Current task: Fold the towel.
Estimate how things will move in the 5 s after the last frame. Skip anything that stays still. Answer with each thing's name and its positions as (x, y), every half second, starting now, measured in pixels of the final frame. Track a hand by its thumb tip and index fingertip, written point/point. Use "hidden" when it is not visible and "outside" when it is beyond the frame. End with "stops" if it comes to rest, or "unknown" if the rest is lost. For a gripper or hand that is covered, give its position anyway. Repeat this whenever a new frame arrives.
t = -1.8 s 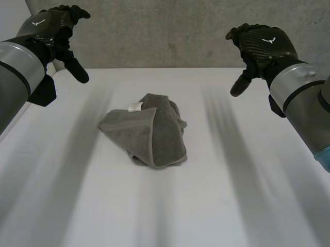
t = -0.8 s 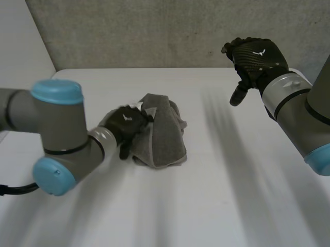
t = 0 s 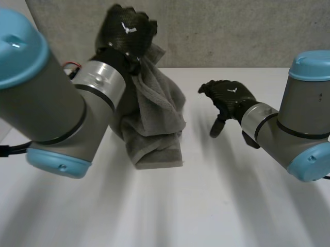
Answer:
gray towel: (147, 108) (135, 115) (129, 118) (155, 59) (156, 91) (156, 131) (161, 139) stops
left robot hand: (146, 56)/(155, 34) (115, 62)/(122, 42) (105, 63)/(112, 45) outside outside (93, 148)/(104, 122) (100, 162)/(123, 125) (111, 165)/(140, 139) (110, 165)/(139, 142) (112, 163)/(138, 142) (111, 160)/(132, 143)
right robot hand: (213, 135)/(200, 92) (181, 150)/(170, 116) (172, 152)/(158, 126) outside outside (237, 138)/(228, 127) (257, 135)/(249, 124) (261, 140)/(253, 128) (262, 141)/(254, 129) (260, 142)/(252, 130) (259, 142)/(252, 130)

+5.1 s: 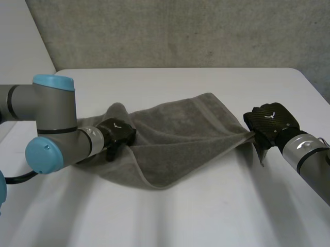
gray towel: (160, 141) (161, 135) (162, 128) (165, 115) (176, 74) (162, 3) (172, 116) (175, 116) (175, 108) (177, 118) (181, 128)
left robot hand: (110, 159)/(131, 144) (107, 140)/(122, 127) (103, 122)/(114, 111) (101, 107)/(107, 98) outside outside (78, 111)/(83, 104) (75, 115)/(80, 108) (68, 105)/(72, 97) (51, 106)/(57, 96) (56, 112)/(60, 102)
right robot hand: (259, 143)/(252, 130) (266, 127)/(259, 114) (273, 111)/(266, 98) (278, 98)/(271, 86) outside outside (238, 134)/(227, 120) (256, 143)/(247, 128) (274, 114)/(266, 99) (298, 109)/(285, 96) (291, 112)/(276, 99)

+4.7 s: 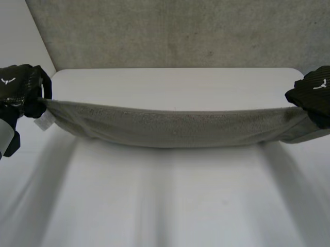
gray towel: (179, 126) (183, 129) (182, 132) (178, 135) (178, 135) (178, 135) (181, 136) (195, 137) (209, 138) (194, 139) (183, 138)
left robot hand: (43, 109)/(48, 98) (64, 114)/(68, 104) (78, 119)/(82, 97) (83, 130)/(91, 87) (91, 144)/(104, 95) (91, 144)/(104, 95) (91, 143)/(103, 93) (90, 135)/(101, 84) (88, 127)/(99, 75) (90, 114)/(97, 61) (107, 119)/(116, 68)
right robot hand: (310, 114)/(292, 102) (278, 110)/(265, 97) (264, 107)/(249, 86) (273, 121)/(255, 88) (278, 149)/(265, 123) (279, 151)/(269, 136) (280, 157)/(267, 128) (292, 133)/(280, 109) (304, 109)/(293, 90) (200, 121)/(188, 104) (176, 146)/(161, 127)

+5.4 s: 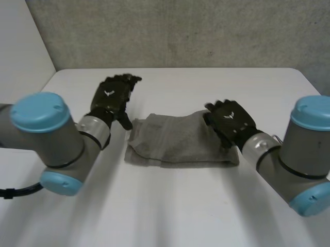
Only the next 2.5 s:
gray towel: (183, 138) (183, 138) (193, 144) (185, 146) stops
left robot hand: (129, 128)/(141, 79) (136, 152)/(150, 111) (118, 127)/(130, 74) (125, 121)/(136, 67) (158, 136)/(171, 89) (170, 160)/(183, 121)
right robot hand: (225, 146)/(207, 122) (232, 162)/(221, 145) (234, 119)/(221, 102) (207, 133)/(184, 95) (217, 146)/(202, 104) (207, 164)/(191, 126)

